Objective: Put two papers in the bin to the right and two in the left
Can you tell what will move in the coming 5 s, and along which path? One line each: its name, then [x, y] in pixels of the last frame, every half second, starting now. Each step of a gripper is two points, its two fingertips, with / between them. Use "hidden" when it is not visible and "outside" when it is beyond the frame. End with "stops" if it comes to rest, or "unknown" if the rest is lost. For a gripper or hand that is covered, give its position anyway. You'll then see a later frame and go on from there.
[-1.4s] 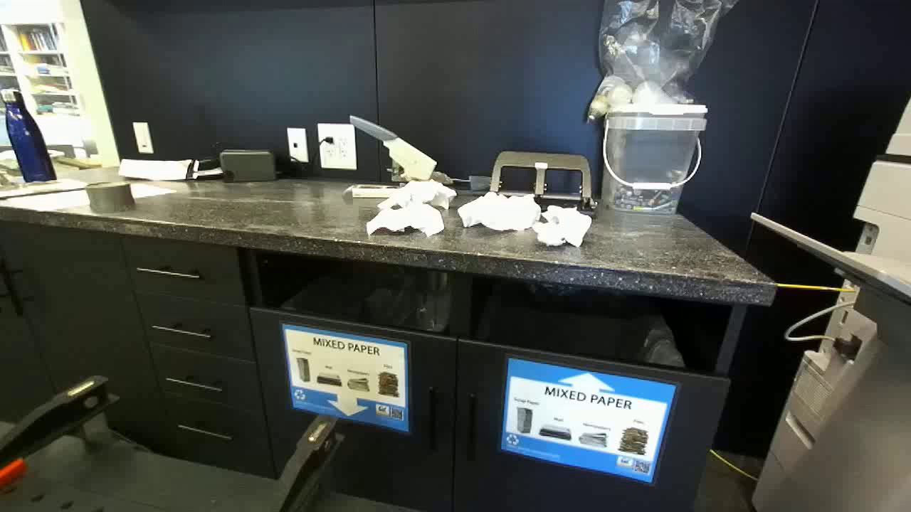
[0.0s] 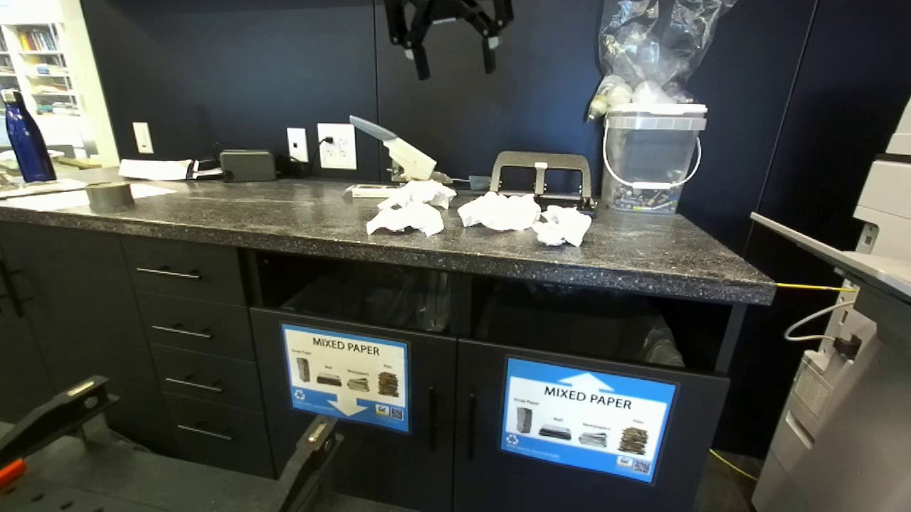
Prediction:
crumpled white paper: [562, 226] [562, 226] [562, 226] [562, 226] [562, 226] [562, 226] [562, 227] [573, 233] [565, 244] [554, 262] [532, 309]
gripper: [491, 70]/[429, 78] [569, 121]/[515, 119] [579, 168]/[536, 156] [595, 201]/[555, 188] [590, 214]/[553, 200] [587, 225]/[550, 211] [585, 230]/[556, 219] [578, 236]/[570, 232] [574, 242]/[567, 240] [557, 265]/[547, 264] [539, 309]/[528, 308]

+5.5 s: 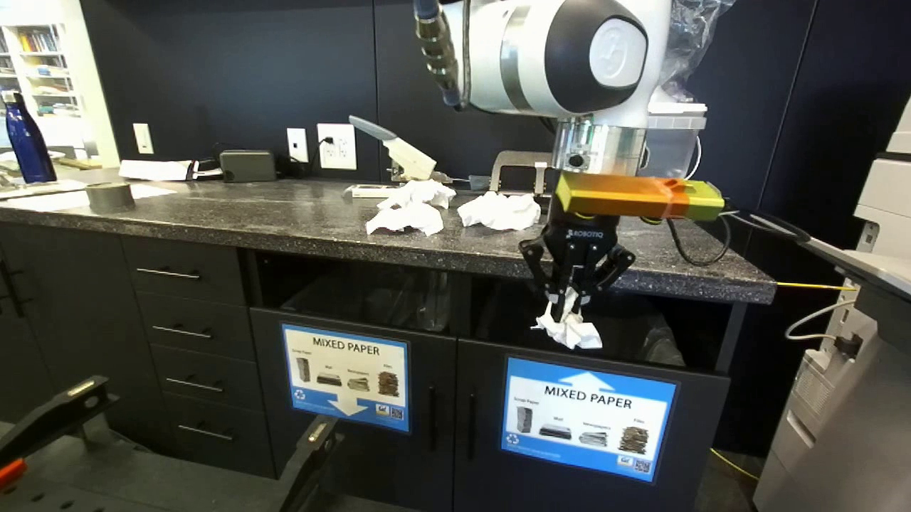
crumpled white paper: [568, 324] [579, 335] [587, 340] [595, 347] [592, 335] [581, 331] [581, 330] hidden hidden hidden hidden
gripper: [570, 320]/[559, 319] [581, 330]/[571, 331] [587, 333]/[580, 335] [597, 346]/[590, 348] [592, 328]/[585, 329] [583, 330]/[577, 330] [581, 328]/[572, 329] [587, 328]/[554, 328] [601, 323]/[557, 324] [610, 334]/[562, 331] [604, 342]/[550, 335]

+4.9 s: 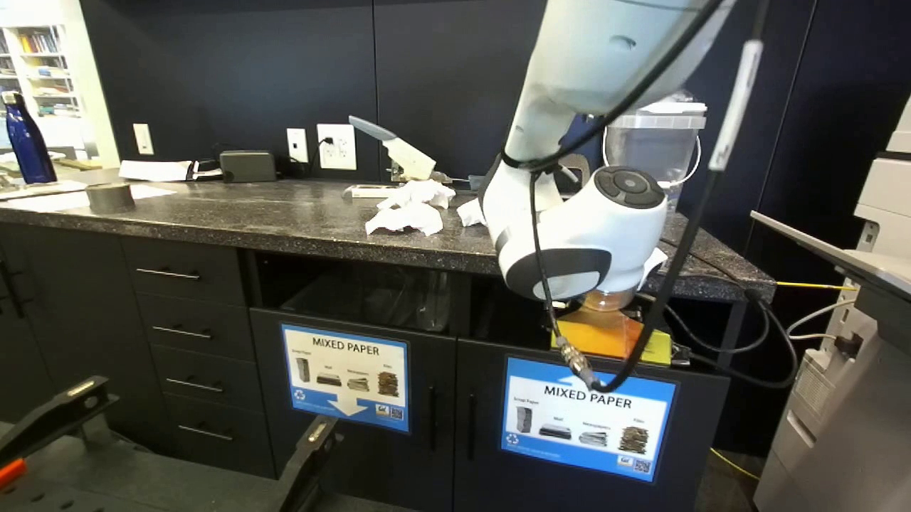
gripper: [611, 343]/[557, 336] [556, 338]/[500, 329] [466, 277]/[413, 269] [379, 185]/[337, 176] [397, 154]/[369, 143] [426, 181]/[408, 171] [409, 190]/[399, 181] [424, 200]/[415, 191] [421, 220]/[413, 208] [422, 232]/[413, 219] [420, 231]/[415, 226]

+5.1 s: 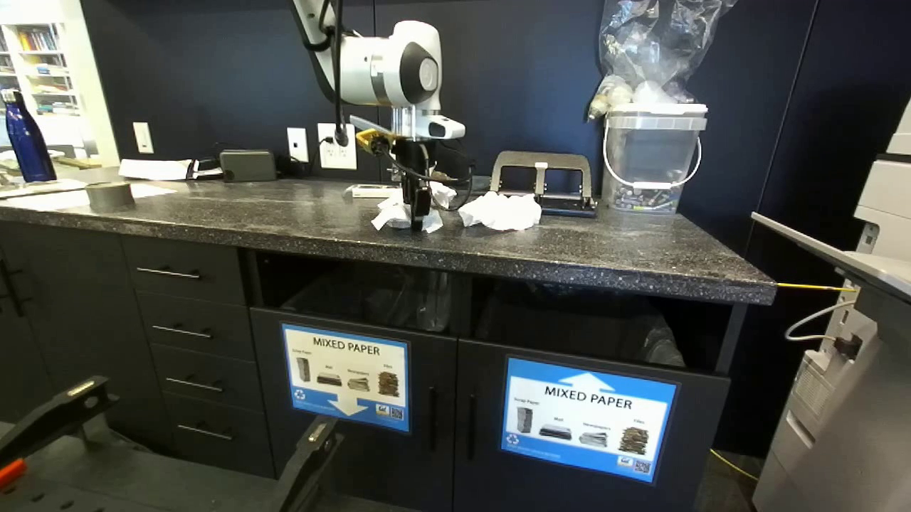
crumpled white paper: [407, 218] [363, 242] [319, 266] [306, 311] [345, 346] [367, 345] [377, 339] hidden hidden hidden hidden
gripper: [419, 231]/[415, 226] [393, 232]/[391, 231] [334, 259]/[332, 258] [313, 322]/[309, 322] [352, 348]/[348, 348] [368, 335]/[364, 336] [373, 323]/[369, 324] [383, 306]/[380, 306] [389, 301]/[387, 301] [393, 299]/[390, 299] [391, 300]/[380, 299]

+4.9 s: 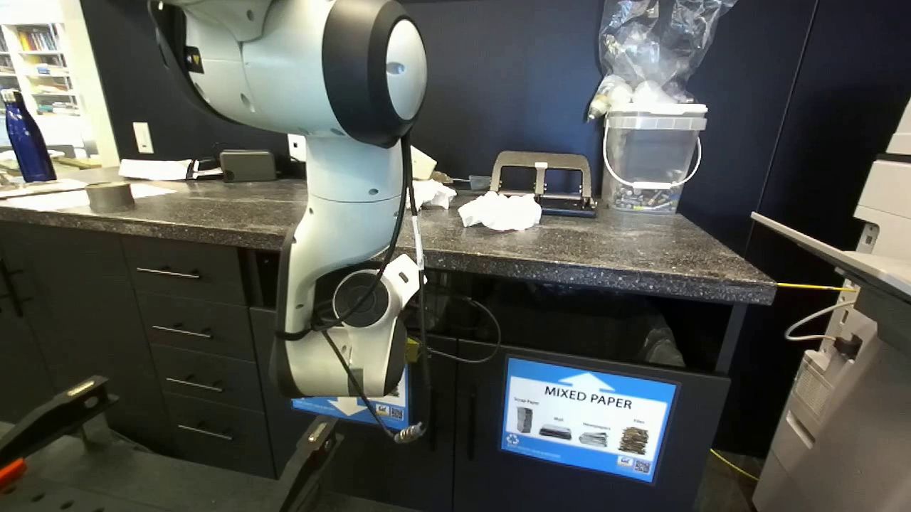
gripper: [391, 300]/[382, 299] [391, 296]/[359, 295] [391, 285]/[352, 283] [387, 285]/[349, 285] [381, 295]/[341, 296] [372, 300]/[332, 300] [307, 309]/[265, 302] [312, 248]/[267, 245] [374, 168]/[334, 169] [393, 156]/[361, 144] [416, 183]/[395, 166]

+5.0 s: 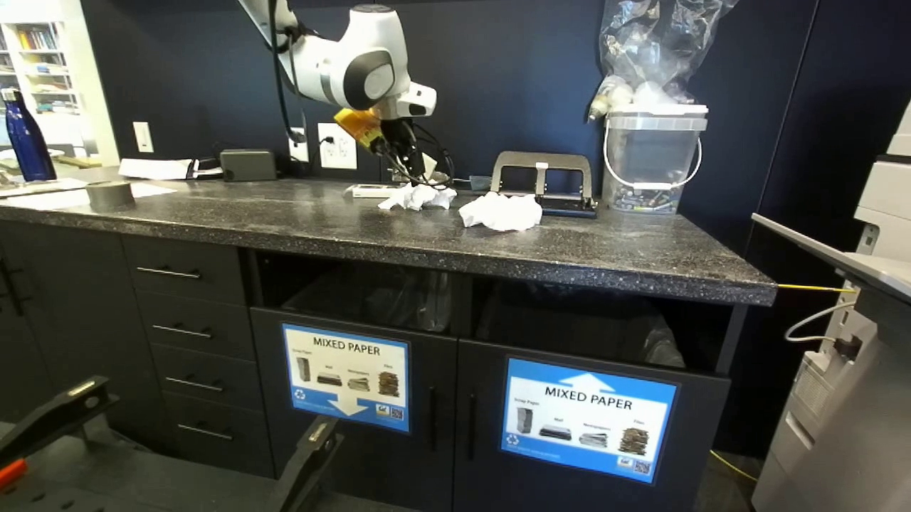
crumpled white paper: [419, 196] [419, 196] [419, 196] [417, 197] [411, 201] [395, 204] [372, 208] [359, 210] [348, 213] [334, 225] [325, 246]
gripper: [416, 183]/[395, 166] [444, 195]/[428, 177] [428, 203]/[413, 184] [419, 208]/[406, 194] [415, 209]/[410, 205] [396, 214]/[392, 213] [369, 217]/[365, 217] [358, 220]/[354, 220] [349, 222]/[344, 222] [333, 234]/[328, 234] [325, 267]/[320, 267]

